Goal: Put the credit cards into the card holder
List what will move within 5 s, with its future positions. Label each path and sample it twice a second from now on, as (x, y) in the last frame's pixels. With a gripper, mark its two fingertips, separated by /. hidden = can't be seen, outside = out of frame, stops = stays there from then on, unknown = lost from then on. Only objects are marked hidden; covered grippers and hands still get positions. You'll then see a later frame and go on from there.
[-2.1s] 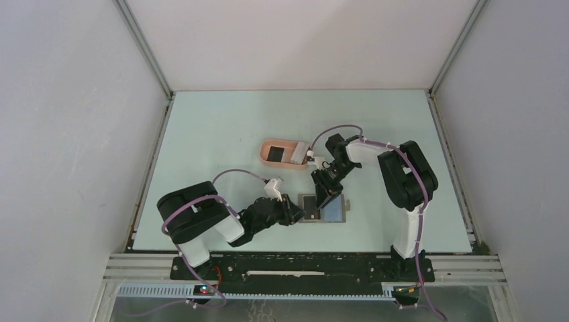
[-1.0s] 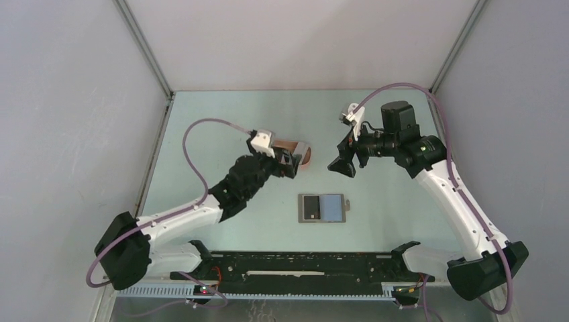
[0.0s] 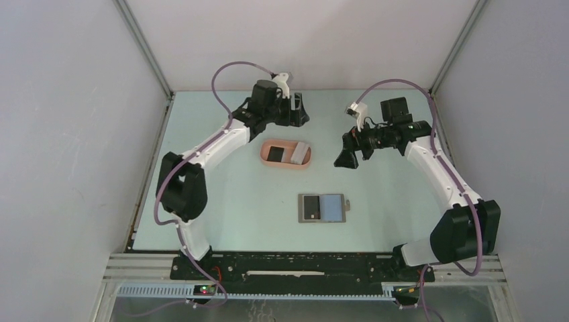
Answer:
robot's left gripper: (292, 117)/(308, 119) (295, 140)/(309, 141) (295, 144)/(309, 145) (296, 145)/(310, 147) (297, 150)/(311, 152) (297, 150)/(311, 153) (296, 153)/(310, 156) (298, 152)/(310, 154) (300, 150)/(309, 151) (302, 149)/(305, 150) (302, 148)/(302, 148)

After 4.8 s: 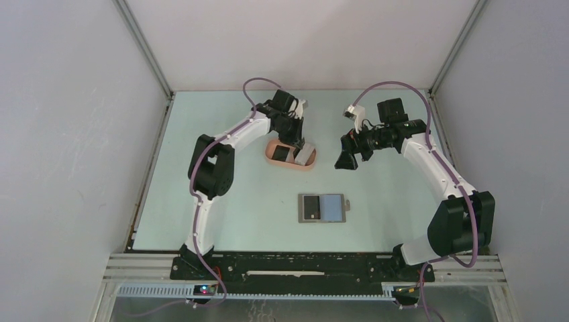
black credit card: (298, 149) (298, 149) (298, 149) (297, 148) (292, 145) (282, 145) (293, 192) (307, 206) (313, 209) stops
robot's left gripper: (302, 148)/(302, 148) (300, 147)/(300, 147) (301, 147)/(301, 147) (300, 147)/(300, 147) (293, 143)/(293, 143) (281, 141)/(281, 141) (293, 190)/(293, 190) (308, 203)/(308, 203) (315, 206)/(315, 206) stops
robot's right gripper: (336, 166)/(347, 153) (336, 166)/(347, 153) (336, 166)/(347, 153) (336, 166)/(347, 153) (336, 166)/(347, 153) (337, 168)/(347, 155) (335, 182)/(343, 166) (330, 191)/(337, 174) stops

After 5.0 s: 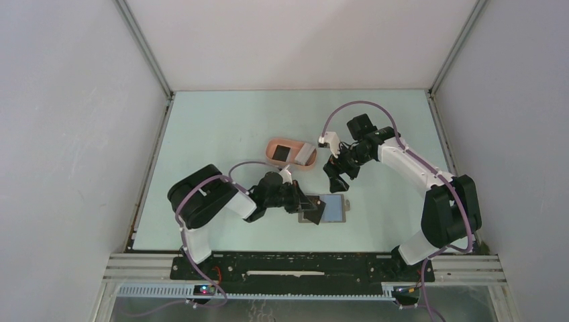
robot's right gripper: (331, 191)/(339, 173) (331, 191)/(338, 174) (330, 191)/(338, 174) (332, 205)/(334, 184) (335, 221)/(332, 196) (329, 220)/(325, 196) (324, 217)/(323, 195) (320, 200)/(323, 189) (317, 191)/(317, 191) (311, 194)/(311, 194) (310, 197)/(310, 197)

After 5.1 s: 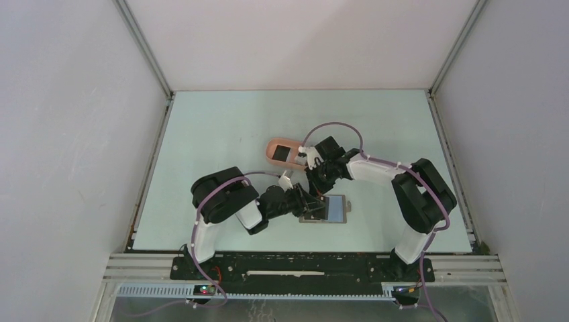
robot's right gripper: (310, 197)/(310, 197) (316, 198)/(316, 198) (320, 200)/(320, 200) (322, 200)/(322, 200) (318, 190)/(318, 190) (311, 197)/(311, 197) (315, 202)/(315, 202) (320, 206)/(320, 206) (322, 198)/(322, 198) (323, 200)/(324, 198) (331, 197)/(332, 196)

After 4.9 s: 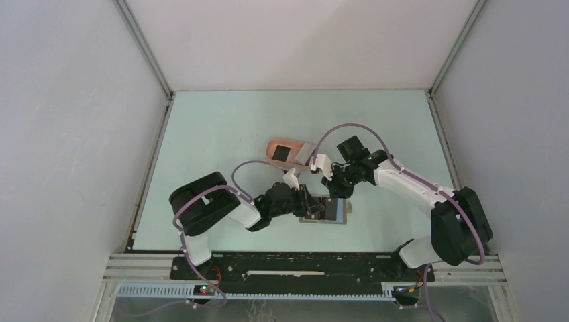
robot's left gripper: (321, 207)/(324, 207) (323, 208)/(327, 208) (329, 208)/(333, 208) (310, 194)/(314, 196) (274, 187)/(293, 192) (285, 211)/(300, 212) (298, 212)/(313, 211) (306, 211)/(318, 208) (312, 214)/(321, 212) stops
robot's right gripper: (331, 197)/(331, 196) (332, 199)/(332, 198) (334, 198)/(334, 197) (340, 189)/(349, 165) (341, 203)/(347, 185) (342, 209)/(347, 201) (346, 204)/(347, 203) stops

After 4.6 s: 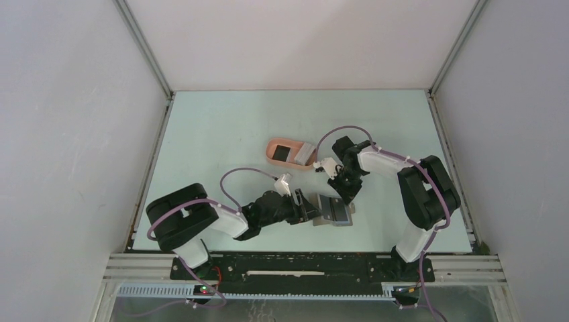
robot's left gripper: (314, 215)/(323, 213) (314, 216)/(324, 214) (316, 219)/(326, 217) (322, 216)/(332, 214) (331, 215)/(341, 214) (334, 215)/(336, 215) (333, 215)/(335, 214) stops
robot's right gripper: (346, 204)/(347, 203) (346, 204)/(346, 203) (346, 204)/(346, 203) (343, 206)/(346, 203) (347, 198)/(352, 192) (346, 202)/(352, 196) (345, 209)/(350, 204) (351, 204)/(355, 200) (353, 208)/(355, 206) (355, 208)/(355, 208) (345, 193)/(345, 193)

